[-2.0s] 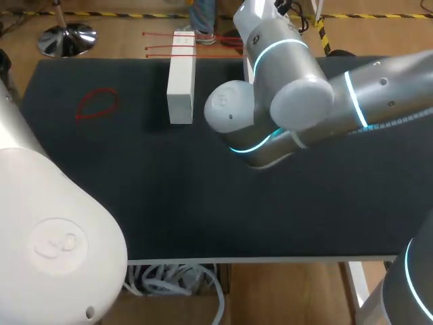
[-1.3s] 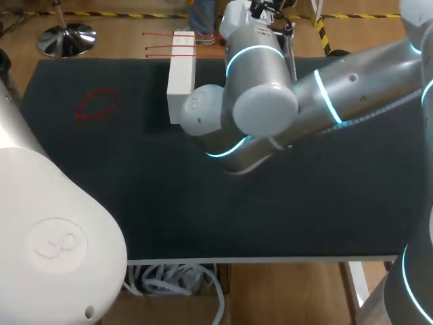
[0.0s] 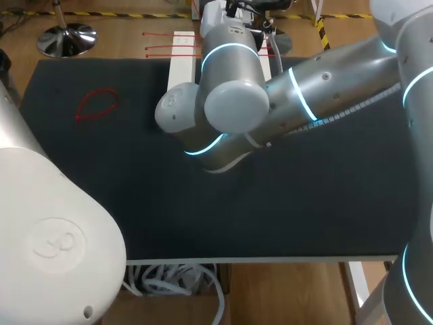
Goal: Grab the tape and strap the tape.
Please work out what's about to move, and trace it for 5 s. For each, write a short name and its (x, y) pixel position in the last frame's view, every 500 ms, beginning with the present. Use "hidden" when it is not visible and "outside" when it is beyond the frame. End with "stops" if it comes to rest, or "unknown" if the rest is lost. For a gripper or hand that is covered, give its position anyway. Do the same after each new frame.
robot's right gripper: outside outside (233, 0) outside outside outside outside outside outside stops

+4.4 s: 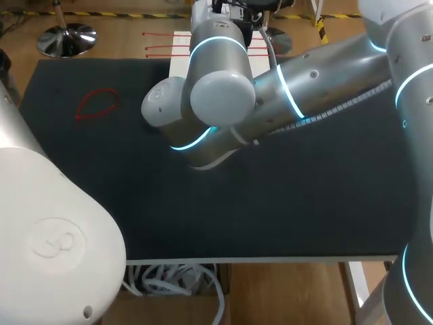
robot's right gripper: outside outside outside outside (232, 0) outside outside outside outside outside (216, 1)

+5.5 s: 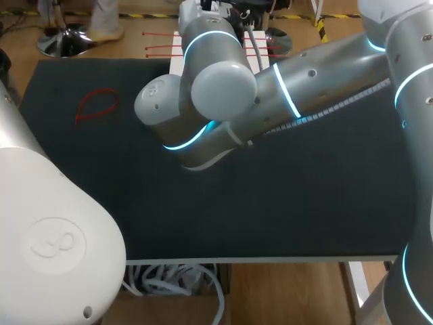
robot's right gripper: outside outside outside outside outside (208, 1) (206, 3) (200, 9) (233, 7) (243, 4) (245, 3)

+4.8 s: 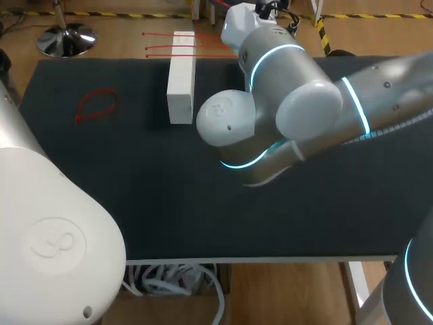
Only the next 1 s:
red zip tie loop: (225, 3) (191, 24) (137, 39)
robot's left gripper: outside (165, 1) (109, 10)

